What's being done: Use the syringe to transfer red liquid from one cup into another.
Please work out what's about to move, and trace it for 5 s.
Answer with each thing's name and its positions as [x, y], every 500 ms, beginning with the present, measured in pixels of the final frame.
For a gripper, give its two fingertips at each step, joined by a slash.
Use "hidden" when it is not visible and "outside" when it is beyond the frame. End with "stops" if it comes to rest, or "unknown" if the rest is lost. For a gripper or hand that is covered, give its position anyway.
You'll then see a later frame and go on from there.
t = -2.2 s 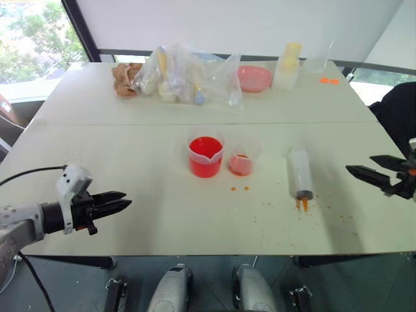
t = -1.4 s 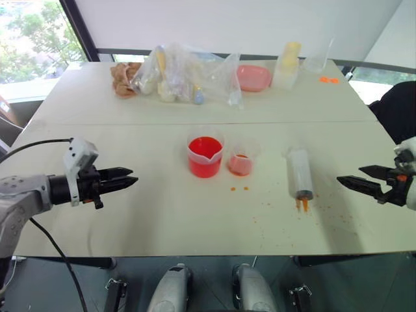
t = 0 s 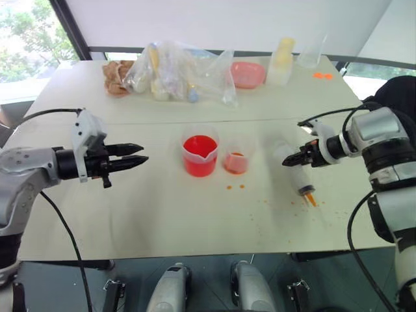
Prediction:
clear plastic syringe: [295, 170] [247, 63] [202, 87] [193, 103] [195, 105] [197, 107] [194, 107] [189, 107] [184, 104] [192, 87] [225, 72]
left gripper: [144, 148]/[149, 157] [134, 107]/[140, 116] [151, 69]/[158, 79] [182, 43]/[188, 55] [194, 57]/[199, 70] [198, 64]/[201, 72] [196, 63]/[197, 70] [188, 54]/[193, 70] [174, 52]/[182, 77] [145, 83]/[155, 100] [157, 75]/[170, 92]
right gripper: [281, 164]/[289, 158] [236, 55]/[249, 50] [192, 84]/[211, 78] [183, 102]/[203, 94] [185, 105]/[204, 97] [187, 107]/[207, 99] [185, 108]/[204, 102] [179, 112]/[199, 105] [175, 113]/[194, 105] [181, 93]/[202, 84] [213, 76]/[235, 71]

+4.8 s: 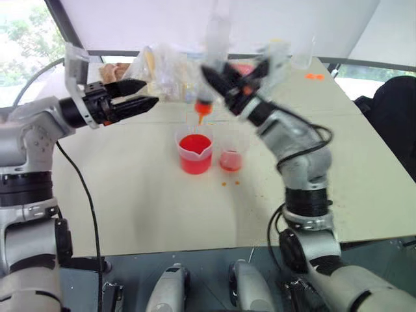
clear plastic syringe: [212, 63] [245, 86] [242, 104] [243, 109] [241, 111] [239, 111] [237, 111] [241, 113] [246, 103] [282, 90] [315, 113]
left gripper: [146, 83]/[159, 99] [173, 64]/[185, 82] [227, 39]/[240, 66] [232, 41]/[245, 67] [236, 49]/[246, 72] [241, 61]/[247, 75] [245, 72]/[247, 79] [249, 73]/[251, 80] [245, 66]/[250, 78] [221, 87]/[228, 109] [193, 145]/[197, 171]
right gripper: [201, 66]/[222, 61] [232, 90]/[254, 86] [231, 107]/[251, 100] [231, 111]/[252, 105] [229, 114]/[250, 107] [227, 115]/[248, 108] [226, 116]/[246, 109] [229, 113]/[251, 107] [235, 102]/[257, 96] [272, 87]/[292, 82] [307, 105]/[318, 102]

